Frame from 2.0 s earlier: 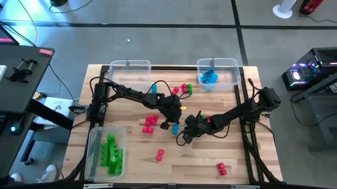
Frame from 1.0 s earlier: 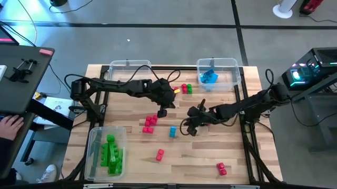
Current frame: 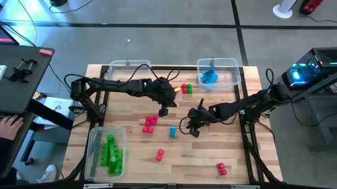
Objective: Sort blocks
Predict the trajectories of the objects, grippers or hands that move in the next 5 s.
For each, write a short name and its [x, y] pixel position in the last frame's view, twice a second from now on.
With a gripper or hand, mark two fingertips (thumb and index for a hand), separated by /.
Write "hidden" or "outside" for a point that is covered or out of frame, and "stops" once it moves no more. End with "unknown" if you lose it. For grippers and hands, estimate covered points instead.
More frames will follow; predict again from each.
blue block: [173, 132] [173, 132] [173, 132] [173, 132] [173, 131] hidden [174, 130] [173, 127] [177, 122] [176, 69] [185, 69]
robot's left gripper: [176, 107]/[176, 107] [174, 122]/[174, 122] [174, 127]/[174, 127] [171, 128]/[176, 132] [171, 129]/[179, 133] [170, 125]/[178, 130] [171, 128]/[178, 134] [168, 124]/[175, 130] [175, 120]/[177, 122] [176, 70]/[177, 72] [192, 76]/[193, 78]
robot's right gripper: [188, 124]/[188, 124] [198, 129]/[198, 129] [201, 124]/[201, 124] [201, 117]/[201, 117] [203, 117]/[203, 117] [203, 116]/[203, 116] [203, 115]/[203, 115] [202, 115]/[202, 115] [197, 113]/[197, 113] [207, 81]/[207, 81] [204, 76]/[204, 76]

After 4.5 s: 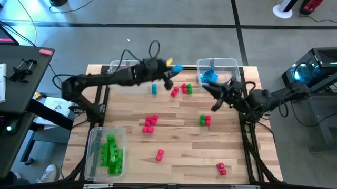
blue block: [176, 69] [185, 69] [193, 69] [202, 70] [211, 71] [212, 74] [212, 77] stops
blue block: [154, 89] [154, 89] [154, 89] [154, 89] [154, 89] [154, 89] [154, 89] [154, 89] [153, 88] [152, 94] [154, 106]
human hand: outside outside [1, 101]/[3, 106] [1, 98]/[3, 103] [1, 92]/[3, 97] [1, 93]/[3, 98] [1, 93]/[2, 98] [1, 91]/[3, 96] [1, 90]/[4, 95] outside outside
robot's left gripper: [176, 70]/[177, 72] [192, 76]/[193, 78] [193, 70]/[194, 72] [208, 76]/[210, 78] [213, 69]/[215, 71] [210, 68]/[215, 74] [179, 56]/[185, 64] [163, 79]/[163, 79] [153, 83]/[153, 83] [150, 87]/[150, 87] [157, 102]/[157, 102]
robot's right gripper: [207, 81]/[207, 81] [204, 76]/[204, 76] [199, 75]/[199, 75] [199, 75]/[199, 75] [200, 75]/[200, 75] [198, 77]/[198, 77] [204, 81]/[204, 81] [200, 86]/[200, 86] [200, 87]/[200, 87] stops

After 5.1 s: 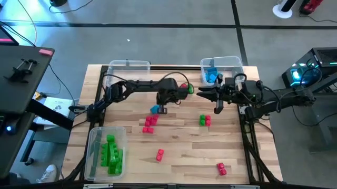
blue block: [155, 109] [154, 109] [154, 109] [154, 109] [169, 99] [184, 90] [198, 83] [211, 79] [225, 80] [227, 81] [227, 81]
robot's left gripper: [158, 101]/[158, 101] [155, 105]/[155, 106] [160, 106]/[163, 111] [157, 103]/[162, 110] [153, 108]/[158, 115] [170, 101]/[172, 104] [206, 76]/[208, 79] [215, 63]/[219, 69] [187, 93]/[188, 100] [171, 96]/[174, 100] [167, 84]/[170, 88]
robot's right gripper: [198, 89]/[198, 89] [198, 89]/[198, 89] [198, 89]/[198, 89] [198, 91]/[198, 91] [197, 91]/[197, 91] [199, 89]/[199, 89] [205, 80]/[205, 80] [199, 82]/[199, 82] [199, 108]/[199, 108] [204, 122]/[204, 122] [206, 116]/[206, 116]

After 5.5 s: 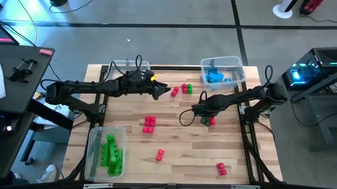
green block: [204, 120] [205, 119] [205, 119] [205, 118] [202, 115] [185, 102] [171, 92] [169, 92] [167, 92] [161, 93] [146, 110]
robot's left gripper: [168, 86]/[170, 89] [168, 85]/[170, 89] [167, 82]/[169, 85] [166, 81]/[168, 84] [167, 81]/[169, 83] [165, 95]/[158, 98] [170, 101]/[169, 106] [171, 91]/[171, 100] [171, 90]/[171, 98] [171, 91]/[171, 95] [139, 114]/[141, 115]
robot's right gripper: [210, 112]/[210, 112] [210, 117]/[211, 116] [203, 115]/[208, 114] [202, 115]/[207, 115] [203, 115]/[206, 115] [181, 103]/[181, 103] [172, 88]/[172, 88] [169, 88]/[169, 88] [165, 87]/[165, 87] [164, 83]/[165, 82] [175, 72]/[178, 67]

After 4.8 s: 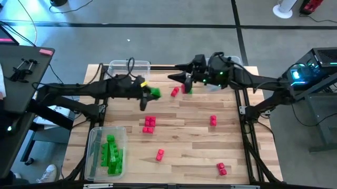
green block: [155, 93] [133, 135] hidden [120, 141] stops
green block: [190, 89] [190, 89] hidden hidden hidden [190, 89] [190, 89] [190, 90] [187, 105] [180, 110] [165, 107]
human hand: [1, 92]/[2, 95] [1, 92]/[2, 95] [1, 92]/[2, 95] [1, 92]/[2, 95] [1, 89]/[5, 92] [1, 89]/[6, 91] stops
robot's left gripper: [158, 93]/[159, 96] [130, 141]/[132, 143] [110, 143]/[114, 145] [123, 133]/[128, 136] [150, 92]/[154, 95] [163, 80]/[161, 84] [163, 80]/[161, 85] [163, 82]/[162, 87] [163, 82]/[162, 87] [163, 82]/[162, 87] [156, 77]/[152, 83]
robot's right gripper: [172, 71]/[175, 66] [175, 74]/[179, 69] [176, 76]/[179, 71] [176, 78]/[180, 73] [186, 89]/[190, 85] [193, 85]/[193, 85] [191, 83]/[191, 83] [191, 84]/[191, 84] [188, 100]/[188, 100] [180, 105]/[180, 105] [177, 93]/[177, 93]

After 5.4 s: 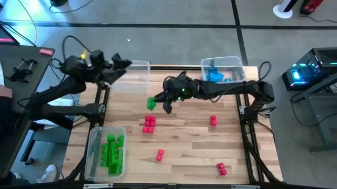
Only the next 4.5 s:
green block: [151, 103] [145, 117] [139, 123] [129, 126] [116, 138] [114, 148] stops
human hand: [2, 86]/[9, 89] [2, 86]/[10, 90] [2, 85]/[10, 90] [2, 85]/[11, 91] [2, 96]/[11, 100] [3, 117]/[12, 115] [7, 118]/[16, 116] [6, 119]/[15, 117] outside outside
robot's left gripper: [132, 62]/[126, 70] [125, 54]/[119, 60] [126, 71]/[117, 80] [120, 68]/[112, 76] [121, 66]/[113, 73] [121, 66]/[113, 73] [121, 66]/[113, 74] [122, 67]/[114, 74] [128, 67]/[121, 75] [144, 65]/[141, 70]
robot's right gripper: [155, 97]/[155, 97] [143, 118]/[143, 118] [142, 114]/[142, 114] [132, 118]/[132, 118] [115, 132]/[115, 132] [113, 124]/[113, 124] [143, 111]/[143, 111] [191, 122]/[191, 122] [215, 123]/[215, 123] [211, 121]/[216, 120]

